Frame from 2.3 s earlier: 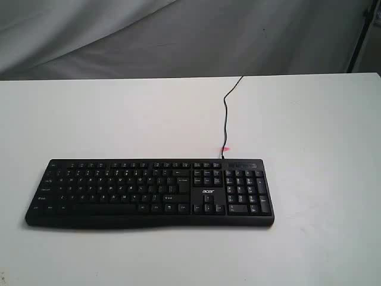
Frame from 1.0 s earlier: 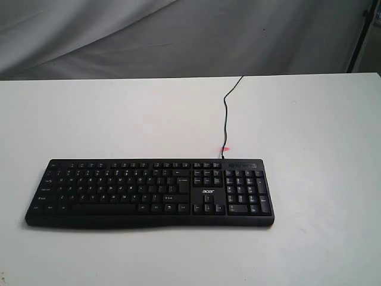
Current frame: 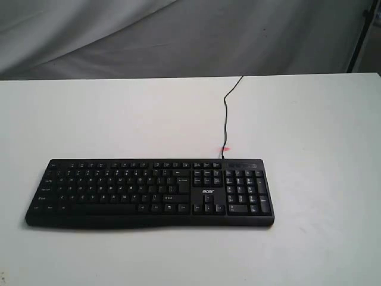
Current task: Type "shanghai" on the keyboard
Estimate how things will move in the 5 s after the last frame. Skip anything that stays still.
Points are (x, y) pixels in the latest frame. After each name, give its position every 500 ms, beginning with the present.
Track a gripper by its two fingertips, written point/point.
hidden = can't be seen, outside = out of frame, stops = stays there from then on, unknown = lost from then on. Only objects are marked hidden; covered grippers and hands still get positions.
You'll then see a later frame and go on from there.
robot's right gripper: outside outside outside outside outside (202, 39)/(202, 39) (120, 142)/(120, 142) (42, 196)/(42, 196) (42, 181)/(42, 181) (58, 180)/(58, 180) (59, 184)/(59, 184)

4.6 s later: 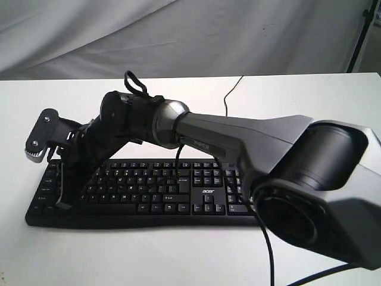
robot's right gripper: (58, 181)/(58, 181) (59, 184)/(59, 184) (62, 189)/(62, 189) (62, 191)/(62, 191) (62, 192)/(62, 192) (53, 176)/(53, 176) (58, 181)/(58, 181) (78, 181)/(78, 181) (96, 184)/(96, 184) (101, 182)/(101, 182) (100, 186)/(100, 186)

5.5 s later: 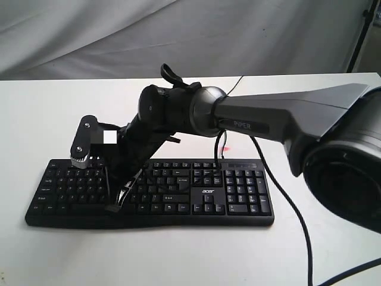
robot's right gripper: (102, 187)/(102, 187) (102, 189)/(102, 189) (103, 191)/(103, 191) (103, 190)/(103, 190) (101, 185)/(101, 185) (88, 182)/(88, 182) (63, 174)/(63, 174) (50, 180)/(50, 180) (51, 188)/(51, 188) (49, 189)/(49, 189) (51, 191)/(51, 191)

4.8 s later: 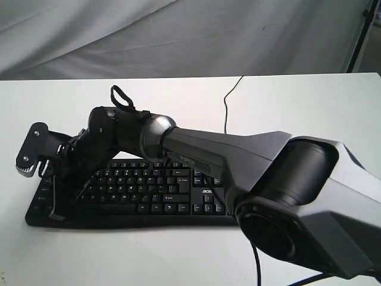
robot's right gripper: (51, 191)/(51, 191) (51, 192)/(51, 192) (46, 179)/(46, 179) (66, 185)/(66, 185) (91, 190)/(91, 190) (107, 197)/(107, 197) (104, 193)/(104, 193) (104, 195)/(104, 195) (107, 199)/(107, 199) (106, 199)/(106, 199) (104, 192)/(104, 192)

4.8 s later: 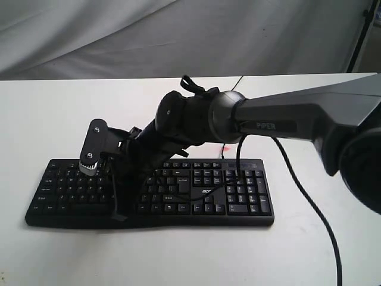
robot's right gripper: (104, 192)/(104, 192) (101, 187)/(101, 187) (86, 179)/(86, 179) (90, 186)/(90, 186) (91, 184)/(91, 184) (92, 187)/(92, 187) (92, 188)/(92, 188) (92, 188)/(92, 188) (95, 189)/(95, 189) (99, 186)/(99, 186) (107, 179)/(107, 179)

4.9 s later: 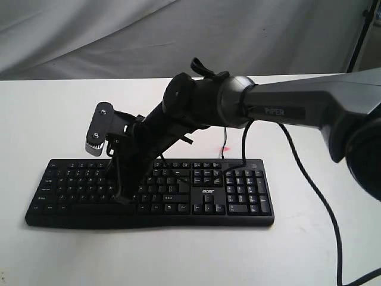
robot's right gripper: (107, 180)/(107, 180) (103, 186)/(103, 186) (98, 188)/(98, 188) (102, 190)/(102, 190) (104, 193)/(104, 193) (103, 191)/(103, 191) (104, 191)/(104, 191) (102, 187)/(102, 187) (95, 184)/(95, 184) (53, 174)/(53, 174) (45, 178)/(45, 178)

